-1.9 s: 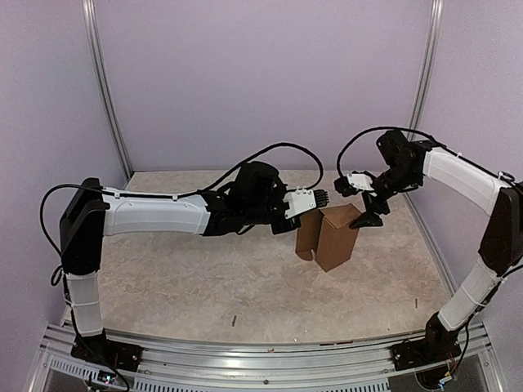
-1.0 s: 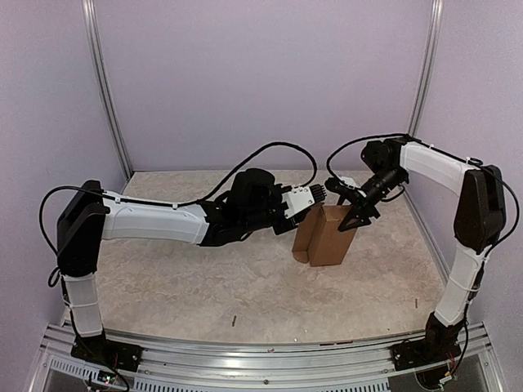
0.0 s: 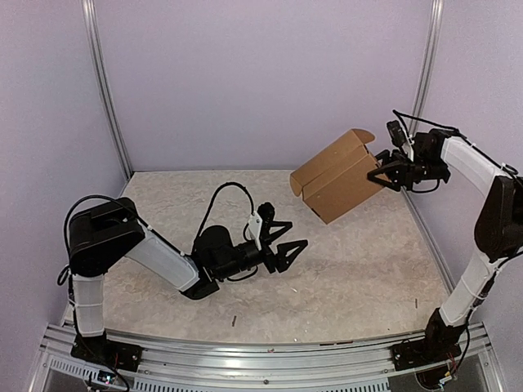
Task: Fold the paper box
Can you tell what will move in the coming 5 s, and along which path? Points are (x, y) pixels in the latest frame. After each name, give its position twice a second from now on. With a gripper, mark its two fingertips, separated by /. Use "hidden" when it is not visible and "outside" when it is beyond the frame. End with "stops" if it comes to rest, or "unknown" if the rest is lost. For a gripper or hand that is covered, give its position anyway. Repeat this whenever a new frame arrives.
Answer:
brown cardboard box: (339, 177) (341, 188) (340, 190) (337, 192) (336, 194) (321, 200) (310, 233) (306, 257) (304, 269) stops
robot's left gripper: (291, 225)/(306, 243) (311, 217)/(320, 232) (312, 220)/(318, 232) (308, 215)/(317, 230) (307, 213)/(313, 227) (290, 214)/(296, 229) (272, 237)/(279, 254) (273, 268)/(279, 285) (268, 268)/(272, 286) (269, 266)/(272, 283) (273, 263)/(275, 280)
robot's right gripper: (369, 176)/(363, 167) (371, 184)/(364, 178) (369, 189)/(362, 180) (366, 190)/(358, 182) (364, 190)/(357, 183) (365, 203)/(352, 188) (372, 213)/(362, 189) (349, 233)/(341, 203) (350, 247)/(344, 227) (352, 250)/(346, 231) (349, 263)/(342, 244)

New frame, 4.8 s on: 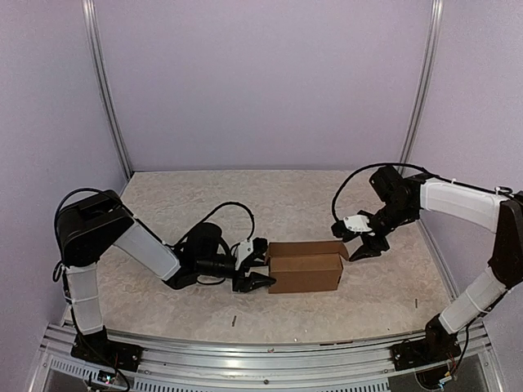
brown cardboard box: (306, 268) (306, 267) (306, 268) (307, 269) (305, 266) (302, 262) (300, 257) (300, 253) (302, 253) (304, 252) (305, 248)
robot's left gripper: (272, 264)/(274, 281) (273, 263)/(275, 279) (272, 264)/(274, 280) (273, 264)/(275, 281) (271, 259)/(274, 277) (269, 254)/(274, 274) (269, 247)/(276, 266) (264, 245)/(273, 265) (269, 240)/(278, 259) (268, 228)/(279, 246) (273, 207)/(285, 222)
robot's right gripper: (350, 260)/(344, 242) (350, 265)/(343, 245) (354, 257)/(347, 237) (360, 256)/(352, 236) (351, 259)/(344, 238) (349, 261)/(343, 240) (348, 265)/(341, 245) (351, 258)/(345, 238) (354, 256)/(349, 237) (336, 242)/(334, 224) (326, 236)/(327, 226)

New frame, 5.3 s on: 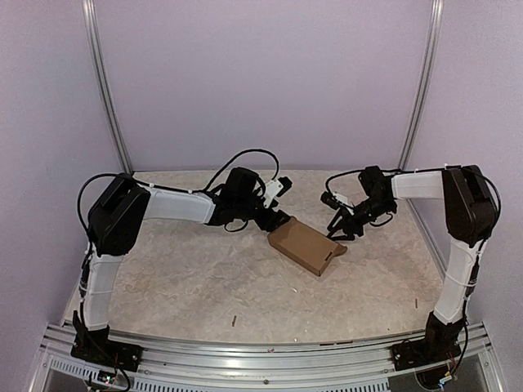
brown cardboard box: (305, 246) (306, 254) (309, 263) (310, 266) (312, 267) (305, 283) (285, 312) (281, 313) (273, 308) (262, 291) (270, 291)
robot's left gripper: (277, 206)/(289, 220) (288, 218)/(297, 235) (287, 208)/(300, 226) (305, 231)/(319, 245) (300, 235)/(314, 249) (302, 250)/(309, 268) (287, 281)/(285, 299) (288, 274)/(286, 292) (275, 240)/(283, 259) (201, 269)/(223, 269) (227, 284)/(247, 280)
robot's right gripper: (328, 239)/(329, 230) (344, 239)/(346, 230) (365, 265)/(363, 250) (362, 264)/(359, 247) (351, 259)/(349, 243) (360, 279)/(355, 260) (352, 307)/(342, 286) (326, 315)/(311, 294) (306, 332)/(292, 316) (279, 317)/(272, 298) (297, 282)/(293, 253)

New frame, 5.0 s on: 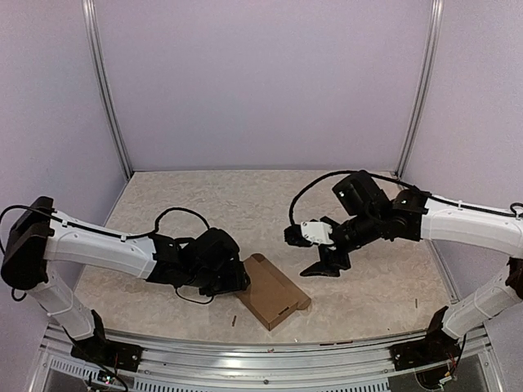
brown cardboard box: (270, 291) (277, 274) (277, 273) (277, 273) (280, 265) (285, 256) (294, 255) (297, 259) (298, 262) (287, 266) (285, 267)
robot's left gripper: (229, 285)/(249, 280) (242, 247)/(261, 250) (249, 215)/(268, 222) (241, 259)/(262, 261) (246, 259)/(263, 257) (261, 230)/(275, 231) (294, 218)/(302, 227) (271, 237)/(284, 248) (259, 277)/(268, 283) (241, 252)/(252, 259) (222, 250)/(236, 257)
robot's right gripper: (301, 275)/(298, 247) (335, 253)/(338, 222) (342, 274)/(338, 247) (318, 273)/(314, 261) (304, 311)/(298, 301) (278, 297)/(272, 285) (341, 214)/(342, 203) (327, 207)/(331, 198) (310, 238)/(312, 228) (322, 269)/(322, 257) (331, 262)/(330, 247)

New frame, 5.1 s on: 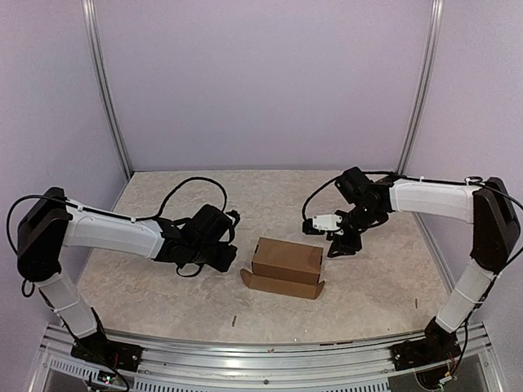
brown cardboard box: (285, 267) (285, 268) (283, 273) (283, 275) (284, 274) (284, 274) (280, 275) (278, 275) stops
robot's left gripper: (220, 250)/(235, 257) (250, 253)/(265, 262) (241, 263)/(256, 274) (217, 237)/(234, 248) (212, 258)/(226, 265) (232, 266)/(244, 271) (236, 267)/(243, 270) (239, 273)/(243, 275) (235, 269)/(238, 270) (240, 269)/(241, 269) (241, 268)/(242, 268)
robot's right gripper: (330, 256)/(329, 240) (310, 234)/(314, 220) (316, 266)/(318, 251) (321, 255)/(323, 230) (320, 232)/(325, 205) (334, 289)/(319, 259) (316, 306)/(297, 277) (307, 305)/(293, 279) (306, 306)/(294, 279) (304, 303)/(294, 279) (301, 301)/(293, 279)

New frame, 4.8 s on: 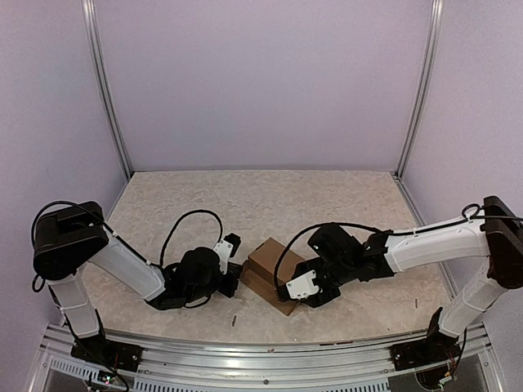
robot's left gripper: (241, 268)/(242, 268) (238, 268)/(238, 269) (235, 271)/(235, 272) (236, 268)/(236, 268) (235, 264)/(235, 264) (237, 259)/(237, 259) (238, 257)/(238, 257) (238, 256)/(238, 256) (241, 257)/(241, 257) (244, 257)/(245, 258) (245, 257)/(246, 257)
robot's right gripper: (302, 302)/(294, 279) (298, 300)/(291, 279) (296, 301)/(288, 278) (297, 301)/(288, 279) (294, 300)/(286, 279) (293, 299)/(285, 279) (296, 307)/(283, 277) (296, 310)/(283, 276) (299, 311)/(286, 276) (305, 310)/(293, 275) (308, 253)/(311, 220)

